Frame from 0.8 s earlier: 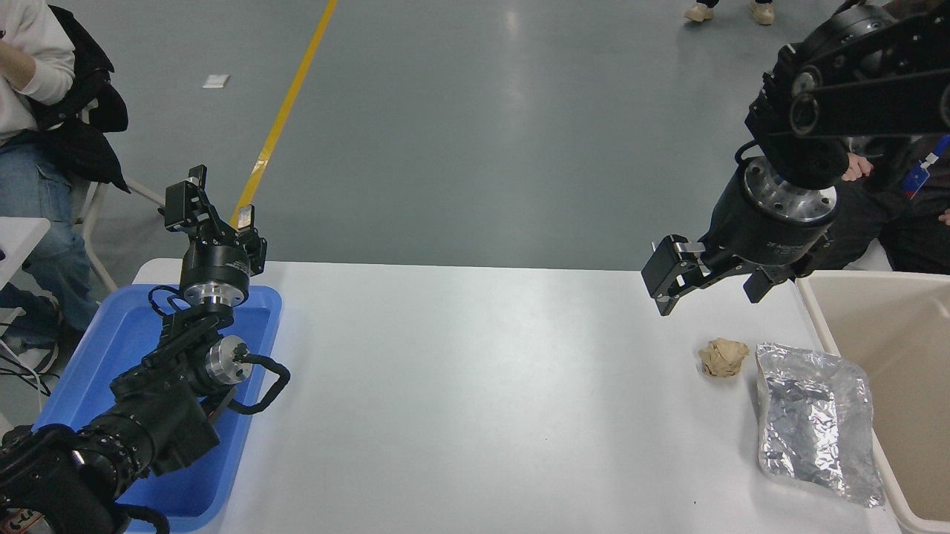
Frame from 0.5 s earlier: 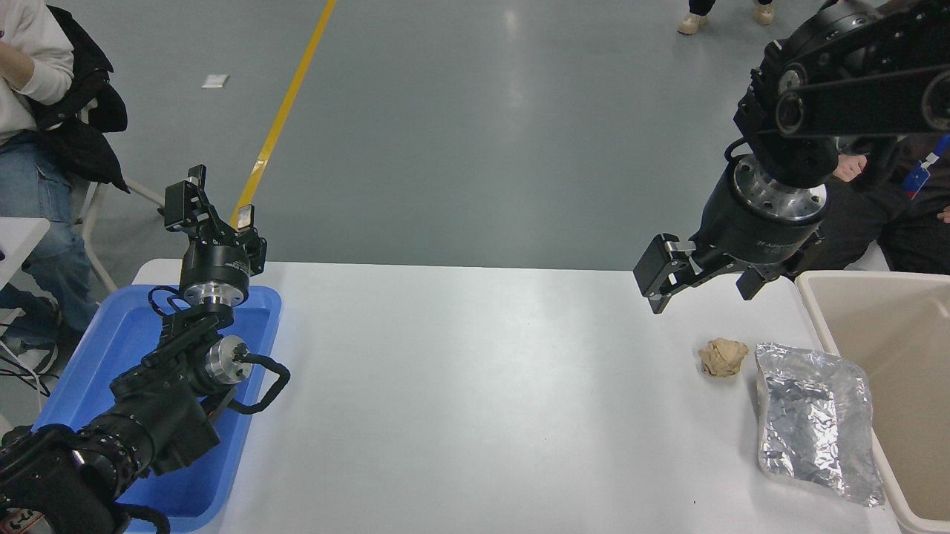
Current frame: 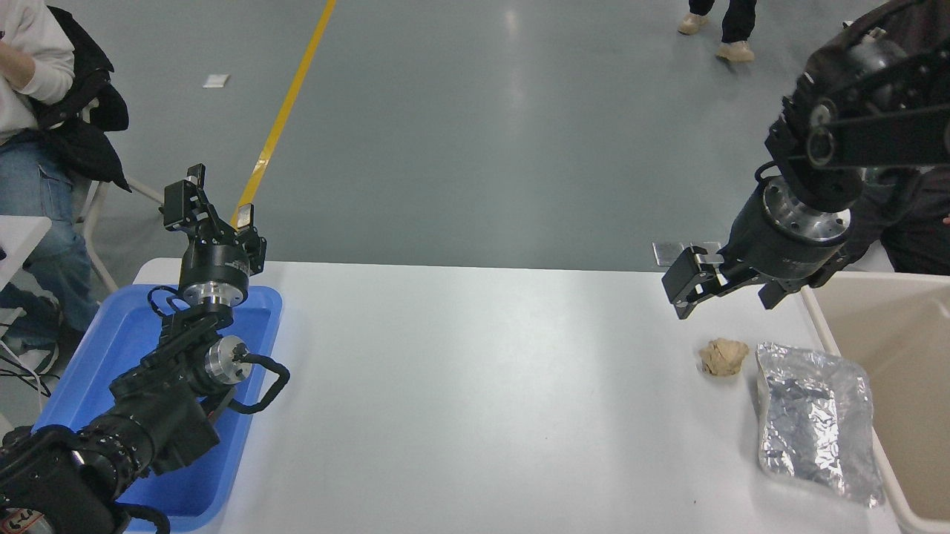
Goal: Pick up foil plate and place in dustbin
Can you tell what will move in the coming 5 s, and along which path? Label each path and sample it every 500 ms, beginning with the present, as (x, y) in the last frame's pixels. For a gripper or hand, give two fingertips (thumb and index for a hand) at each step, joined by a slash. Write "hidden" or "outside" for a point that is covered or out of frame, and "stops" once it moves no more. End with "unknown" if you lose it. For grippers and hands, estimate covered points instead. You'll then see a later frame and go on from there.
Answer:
crumpled foil plate: (815, 421) (815, 421) (815, 421) (815, 421) (817, 421) (834, 403) (869, 353) (900, 300) (926, 269) (941, 252) (933, 327)
human hand: outside (871, 168)/(862, 177) (872, 160)/(862, 168) (865, 146)/(855, 153) (830, 141)/(819, 147) (782, 154)/(771, 163) (779, 167)/(769, 176) (781, 170)/(771, 177) (776, 180)/(765, 187) stops
robot's right gripper: (681, 312)/(760, 302) (815, 360)/(893, 353) (852, 419)/(927, 422) (853, 429)/(908, 437) (859, 437)/(859, 437) (871, 418)/(871, 418) (916, 360)/(916, 360) outside outside outside outside

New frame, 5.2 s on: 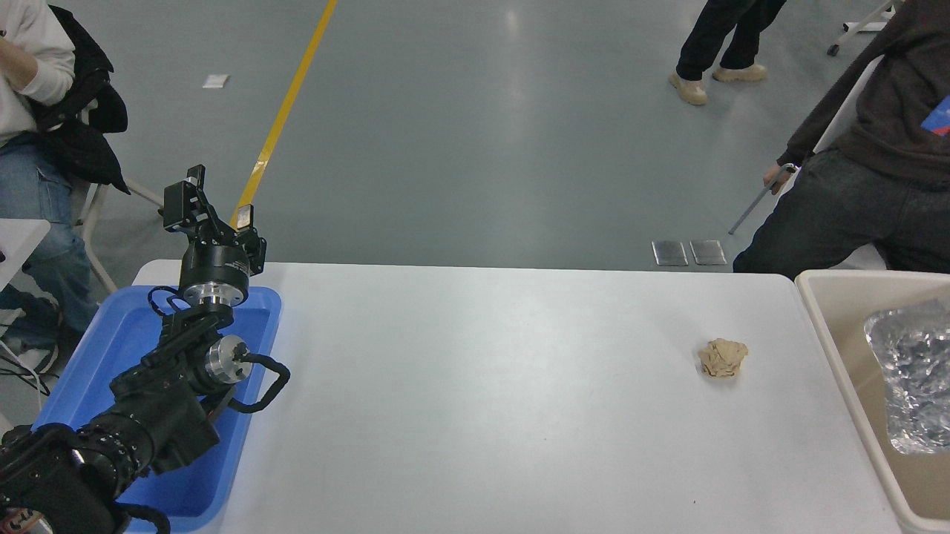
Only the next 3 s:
crumpled foil plate: (923, 375) (906, 391) (910, 405) hidden hidden hidden hidden
robot's right gripper: outside (936, 384)/outside (902, 339)/outside (905, 299)/outside (853, 285)/(933, 280) (755, 283)/(831, 279) (676, 274)/(754, 259)

